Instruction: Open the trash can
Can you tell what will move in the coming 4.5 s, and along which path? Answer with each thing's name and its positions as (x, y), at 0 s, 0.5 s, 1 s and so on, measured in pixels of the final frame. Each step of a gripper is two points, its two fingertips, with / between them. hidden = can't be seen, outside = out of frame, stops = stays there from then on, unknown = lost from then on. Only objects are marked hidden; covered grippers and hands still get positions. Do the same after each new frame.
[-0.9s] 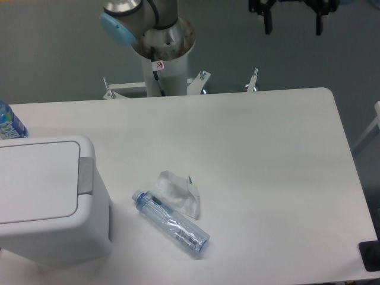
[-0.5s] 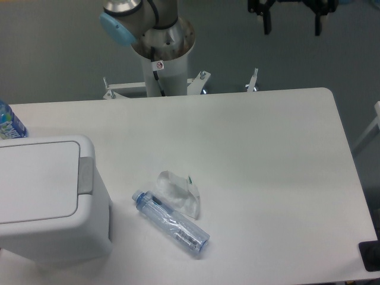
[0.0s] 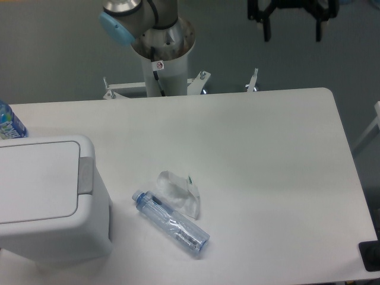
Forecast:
gripper: (321, 35)/(273, 37) (291, 81)/(243, 82) (246, 126)/(196, 130) (204, 157)/(156, 159) (176, 170)/(128, 170) (156, 174)/(108, 172) (143, 176)/(95, 174) (139, 179)/(92, 177) (138, 181)/(91, 179) (137, 182)/(90, 179)

